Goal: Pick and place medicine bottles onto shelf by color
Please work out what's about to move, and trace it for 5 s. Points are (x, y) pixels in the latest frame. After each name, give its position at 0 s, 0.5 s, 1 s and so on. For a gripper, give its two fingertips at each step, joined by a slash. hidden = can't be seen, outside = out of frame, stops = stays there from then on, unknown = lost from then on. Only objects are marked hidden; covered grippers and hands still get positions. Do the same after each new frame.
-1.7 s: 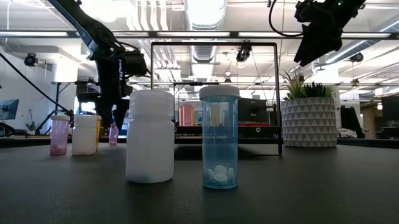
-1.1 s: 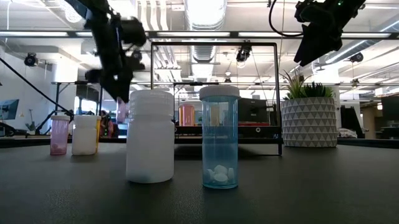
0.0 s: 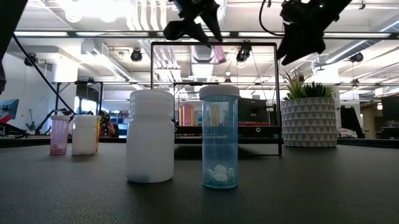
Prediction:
pink pill bottle: (219, 52) (220, 58) (217, 75) (213, 97) (215, 112) stops
left gripper: (209, 47)/(222, 42) (212, 55)/(224, 51) (209, 71)/(221, 68) (205, 91)/(218, 89) (207, 105)/(220, 102) (208, 108)/(221, 105) (208, 108)/(221, 105) (208, 108)/(221, 105) (208, 108)/(221, 105) (207, 108)/(222, 105) (207, 102)/(222, 98)
right gripper: (277, 59)/(283, 65) (259, 35)/(261, 46) (260, 16)/(263, 22) (273, 4)/(279, 1) (276, 9)/(283, 6) (276, 12)/(283, 9) (282, 13)/(289, 10) (298, 3)/(305, 1) (302, 7)/(309, 6) stops

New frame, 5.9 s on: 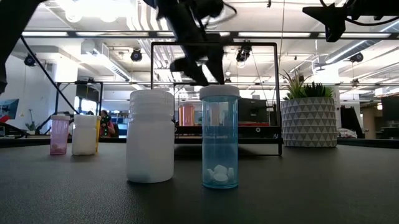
white medicine bottle: (84, 135) (84, 135) (84, 135) (84, 135) (84, 135) (92, 125) (104, 107) (116, 90) (144, 83) (177, 86) (191, 96)
left gripper: (208, 87)/(223, 85) (143, 61)/(161, 59) (107, 64)/(129, 62) (92, 86)/(115, 84) (77, 107)/(102, 106) (80, 108)/(102, 105) (96, 94)/(110, 89) (113, 81)/(119, 73) (140, 79)/(147, 71) (170, 84)/(184, 80) (183, 93)/(197, 88)

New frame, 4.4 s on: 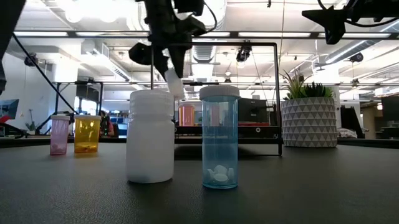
white medicine bottle: (175, 84) (188, 94) (202, 104) (204, 110) (203, 112) (203, 112) (203, 112) (203, 112) (203, 112) (205, 112) (209, 112)
left gripper: (167, 82)/(181, 78) (180, 91)/(194, 86) (193, 100)/(208, 94) (197, 99)/(213, 94) (197, 97)/(211, 91) (190, 87)/(200, 83) (190, 94)/(197, 91) (192, 94)/(197, 92) (194, 91)/(199, 89) (196, 89)/(200, 87) (197, 87)/(201, 85)

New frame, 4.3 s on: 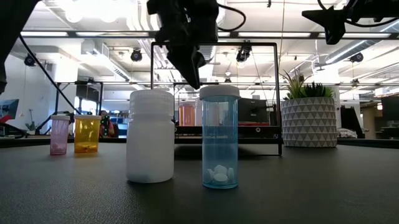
white medicine bottle: (203, 112) (208, 112) (212, 112) (216, 113) stops

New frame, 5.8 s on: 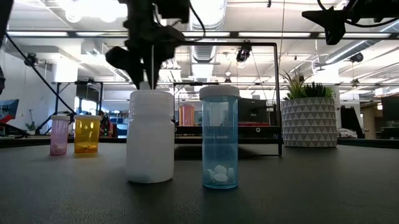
white medicine bottle: (148, 98) (162, 102) (176, 107) (185, 110) stops
left gripper: (138, 90)/(153, 90) (152, 95)/(167, 95) (166, 101)/(181, 100) (175, 105)/(190, 103) (176, 106)/(191, 104) (176, 108)/(193, 105) (182, 88)/(201, 80) (148, 67)/(161, 62) (104, 80)/(117, 78) (78, 93)/(92, 91) (63, 100)/(76, 99)

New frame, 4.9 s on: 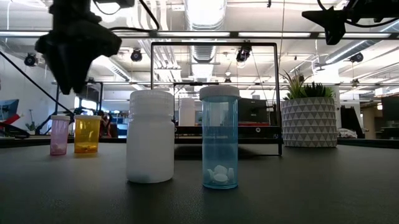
pink pill bottle: (59, 135) (59, 135) (59, 135) (69, 130) (93, 112) (108, 104) (97, 100) (96, 95) (105, 81) (115, 62) (121, 51)
black metal shelf: (215, 103) (215, 103) (215, 103) (215, 103) (215, 103) (215, 103) (215, 103) (215, 103) (218, 102) (223, 102) (226, 102)
left gripper: (65, 95)/(79, 93) (51, 119)/(68, 121) (50, 124)/(64, 126) (60, 119)/(72, 120) (82, 103)/(96, 100) (97, 96)/(111, 89) (87, 88)/(102, 85) (83, 82)/(105, 82) (88, 67)/(115, 70) (97, 48)/(125, 52) (103, 37)/(131, 41)

